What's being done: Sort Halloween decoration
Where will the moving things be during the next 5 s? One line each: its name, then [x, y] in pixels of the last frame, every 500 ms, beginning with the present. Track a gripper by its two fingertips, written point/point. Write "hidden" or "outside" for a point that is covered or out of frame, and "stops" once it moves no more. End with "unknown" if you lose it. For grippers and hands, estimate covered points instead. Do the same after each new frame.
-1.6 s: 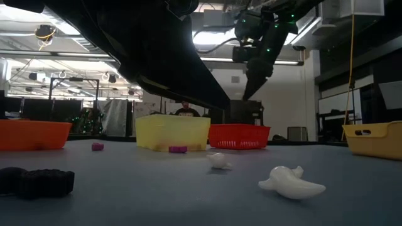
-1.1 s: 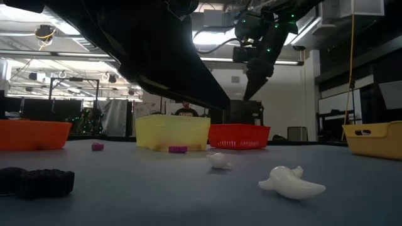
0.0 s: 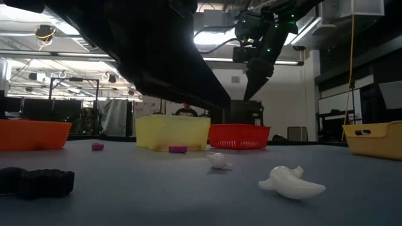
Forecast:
black candy-shaped toy: [34, 183] [32, 184] [30, 184] [28, 185] [28, 185] [29, 185] [56, 170] [120, 132] [172, 98] [221, 65] [260, 38]
robot's left gripper: [217, 108]/[226, 102] [187, 118]/[180, 102] [71, 173]/[16, 176] [51, 180]/outside [38, 190]/outside [15, 196]/outside [14, 194]/[5, 196] [80, 153]/[75, 152] [223, 74]/[224, 73] [251, 42]/[252, 41] [252, 42]/[253, 41]
robot's right gripper: [244, 97]/[245, 97] [245, 97]/[245, 97] [245, 97]/[245, 97] [245, 97]/[245, 97] [252, 94]/[252, 100] [253, 79]/[248, 87] [302, 103]/[285, 104] [287, 46]/[264, 65] [266, 15]/[261, 55] outside/[258, 47] [250, 12]/[254, 41]

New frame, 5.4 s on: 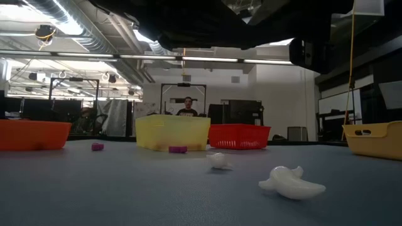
robot's left gripper: [252, 42]/[253, 41] [250, 43]/[254, 40] [248, 45]/[256, 39] [248, 47]/[256, 40] [245, 52]/[253, 47] stops
robot's right gripper: [253, 23]/[255, 33] [253, 25]/[254, 31] [295, 90]/[295, 93] [329, 114]/[329, 115] [369, 96]/[369, 96] [394, 94]/[392, 93] outside outside outside outside outside

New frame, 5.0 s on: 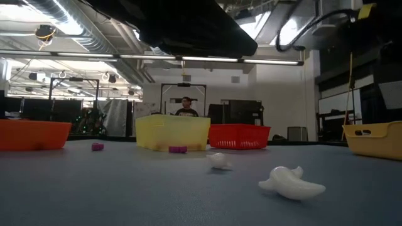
small pink toy: hidden hidden hidden hidden hidden hidden hidden hidden [193, 66] [191, 77] [187, 80]
robot's left gripper: [245, 53]/[253, 47] [245, 53]/[253, 47] [245, 53]/[253, 47] [245, 52]/[253, 47] [245, 53]/[253, 47] [245, 53]/[253, 48] [242, 41]/[248, 34] outside outside outside outside
robot's right gripper: outside outside outside outside outside outside outside outside [215, 47]/[215, 47] [187, 74]/[187, 75] [188, 75]/[190, 76]

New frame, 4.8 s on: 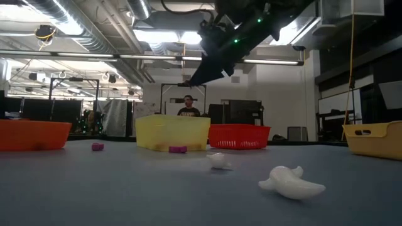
small pink toy: [190, 85] [183, 74] hidden hidden hidden hidden hidden hidden hidden hidden hidden
robot's left gripper: outside outside outside outside outside outside outside outside outside [226, 10]/outside [228, 11]/outside
robot's right gripper: [190, 80]/[191, 80] [181, 64]/[182, 65] [180, 64]/[183, 66] [181, 68]/[187, 73] [186, 73]/[189, 80] [280, 18]/[262, 33] outside/[382, 1] outside outside/[362, 46] outside/[331, 50] [274, 20]/[258, 57]

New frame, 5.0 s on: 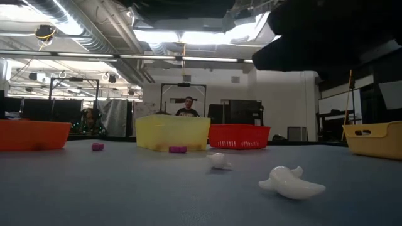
robot's left gripper: [228, 11]/outside [227, 10]/outside [228, 10]/outside [227, 10]/outside [227, 10]/outside [227, 10]/outside [227, 10]/outside [228, 10]/outside outside outside outside
robot's right gripper: [274, 20]/[258, 57] [273, 118]/[260, 124] [270, 126]/[260, 134] [254, 180]/[248, 171] [254, 186]/[251, 176] [253, 183]/[251, 178] [253, 182]/[251, 178] [248, 163]/[246, 159] [255, 76]/[253, 77] [225, 49]/[226, 49] [221, 93]/[223, 91]

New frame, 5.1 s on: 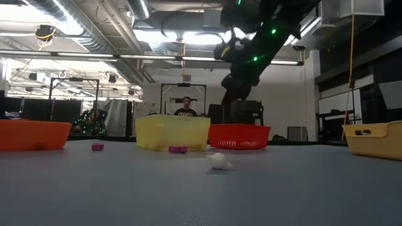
robot's left gripper: outside outside outside outside outside outside outside outside outside outside [19, 86]/[15, 85]
robot's right gripper: [223, 99]/[225, 97] [226, 111]/[228, 109] [226, 112]/[229, 109] [225, 112]/[230, 109] [226, 112]/[230, 109] [226, 112]/[230, 109] [225, 112]/[230, 109] [225, 112]/[230, 109] [225, 112]/[230, 109] [223, 112]/[227, 110] [220, 95]/[222, 95]

